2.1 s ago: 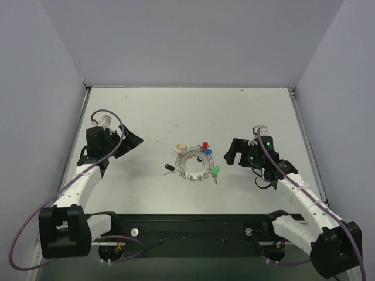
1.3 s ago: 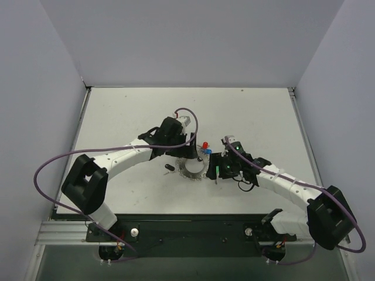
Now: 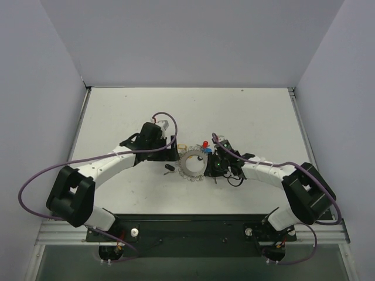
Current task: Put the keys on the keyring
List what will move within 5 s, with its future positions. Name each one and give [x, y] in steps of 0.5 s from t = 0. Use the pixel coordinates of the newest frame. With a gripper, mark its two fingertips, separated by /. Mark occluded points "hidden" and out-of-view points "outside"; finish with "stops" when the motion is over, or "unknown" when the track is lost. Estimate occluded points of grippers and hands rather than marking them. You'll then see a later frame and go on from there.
metal keyring disc with coloured key tags: [195, 163] [200, 168] [207, 173] [206, 176] [202, 178] [204, 179] [209, 179] [209, 177] stops
robot's left gripper: [162, 158]/[179, 158] [170, 144]/[184, 148] [182, 142]/[191, 152] [194, 145]/[196, 156] [202, 153]/[202, 162] [207, 159]/[207, 164] [209, 161]/[209, 161] [207, 161]/[207, 161] [207, 158]/[207, 158] stops
robot's right gripper: [205, 174]/[207, 174] [208, 160]/[209, 159] [210, 158]/[211, 157] [207, 162]/[208, 160] [206, 162]/[206, 160] [207, 161]/[207, 159] [209, 161]/[209, 159] [211, 158]/[220, 142] [210, 158]/[212, 153] [209, 158]/[211, 153] [207, 158]/[209, 154]

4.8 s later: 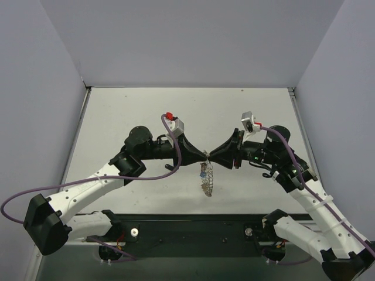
metal keyring disc with coloured key tags: [207, 174] [207, 176] [206, 174] [205, 175] [208, 177] [206, 175] [193, 183] [194, 201] [195, 191] [199, 170] [195, 155]
robot's left gripper: [207, 157]/[207, 157] [206, 155]/[207, 158] [195, 139]/[199, 156] [204, 151]/[204, 160] [208, 158]/[208, 159] [204, 158]/[204, 158] [193, 171]/[193, 171] [194, 190]/[194, 190] [196, 191]/[196, 191] [198, 166]/[198, 166] [195, 139]/[195, 139]
robot's right gripper: [208, 157]/[210, 153] [207, 158]/[207, 156] [210, 158]/[210, 156] [208, 157]/[209, 155] [208, 158]/[208, 156] [209, 161]/[214, 144] [214, 153]/[225, 137] [212, 151]/[224, 136] [212, 149]/[224, 136] [212, 151]/[223, 137] [215, 155]/[222, 136]

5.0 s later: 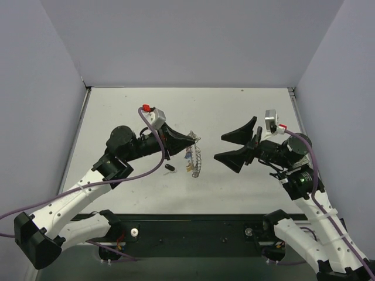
metal keyring disc with coloured key tags: [194, 155] [199, 168] [198, 162] [196, 166] [199, 165] [196, 165] [199, 169] [202, 175] [203, 179] [205, 180] [201, 180]
robot's left gripper: [195, 140]/[195, 140] [195, 148]/[195, 148] [195, 144]/[195, 144] [196, 146]/[196, 146] [197, 147]/[197, 147] [198, 148]/[198, 148] [197, 145]/[198, 150] [199, 150]/[201, 161] [204, 159]/[204, 169] [207, 165]/[207, 165] [203, 166]/[203, 166]
robot's right gripper: [215, 155]/[222, 136] [211, 146]/[211, 134] [205, 157]/[203, 148] [202, 152]/[202, 147] [199, 149]/[199, 146] [198, 149]/[198, 147] [200, 156]/[201, 154] [205, 161]/[205, 159] [206, 166]/[206, 164] [207, 167]/[207, 165] [212, 172]/[218, 148]

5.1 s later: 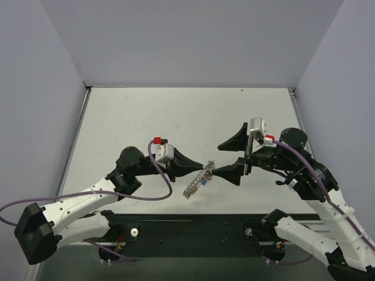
metal keyring disc with coloured key tags: [199, 179] [200, 188] [196, 197] [194, 186] [197, 169] [200, 165] [200, 166] [200, 168] [200, 170] [199, 173] [198, 176]
robot's left gripper: [203, 166]/[203, 166] [199, 172]/[199, 172] [193, 185]/[193, 185] [193, 175]/[193, 175] [195, 151]/[195, 151] [197, 150]/[197, 150] [196, 150]/[196, 150] [198, 149]/[198, 150] [198, 152]/[198, 153] [199, 156]/[200, 156] [202, 158]/[202, 158]
robot's right gripper: [212, 171]/[217, 147] [211, 171]/[214, 149] [211, 172]/[214, 150] [208, 175]/[210, 153] [204, 167]/[204, 152] [200, 156]/[200, 146] [197, 150]/[197, 148] [198, 151]/[198, 149] [197, 155]/[198, 153] [199, 158]/[199, 156] [201, 159]/[202, 157]

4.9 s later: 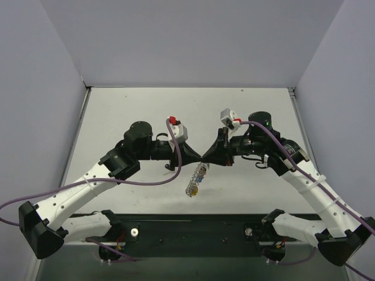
metal keyring disc with coloured key tags: [198, 176] [198, 175] [194, 187] [190, 194] [189, 185] [192, 178] [194, 177] [194, 177] [196, 177] [199, 178] [201, 180]
robot's left gripper: [202, 159]/[202, 159] [200, 162]/[200, 162] [192, 174]/[192, 174] [187, 184]/[187, 184] [186, 171]/[186, 171] [190, 160]/[190, 160] [191, 159]/[191, 159] [191, 159]/[191, 159] [192, 155]/[193, 162] [193, 150]/[194, 160] [195, 159]/[196, 166]
robot's right gripper: [201, 160]/[202, 158] [205, 159]/[213, 138] [208, 156]/[219, 135] [209, 157]/[221, 135] [206, 166]/[210, 145] [198, 164]/[198, 147] [192, 164]/[192, 150] [191, 158]/[191, 156] [193, 159]/[193, 157] [197, 162]/[197, 160] [199, 164]/[199, 162]

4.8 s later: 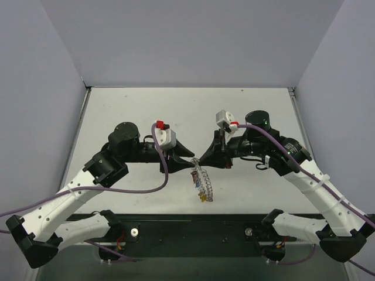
metal keyring disc with coloured key tags: [202, 180] [201, 180] [200, 180] [200, 179] [198, 175] [189, 166] [152, 146] [143, 138] [135, 140] [146, 140] [138, 144]
robot's left gripper: [194, 155]/[195, 164] [197, 160]/[197, 166] [199, 163]/[199, 164] [200, 164]/[200, 164] [197, 160]/[197, 160] [191, 154]/[191, 154] [147, 127]/[147, 127] [130, 125]/[130, 125] [130, 128]/[130, 128] stops
robot's right gripper: [198, 163]/[199, 161] [199, 164]/[199, 162] [199, 165]/[199, 162] [199, 166]/[201, 155] [202, 165]/[208, 143] [200, 161]/[207, 141] [192, 164]/[200, 148] [183, 158]/[193, 156] [176, 172]/[183, 173] [176, 168]/[181, 170] [175, 168]/[179, 169]

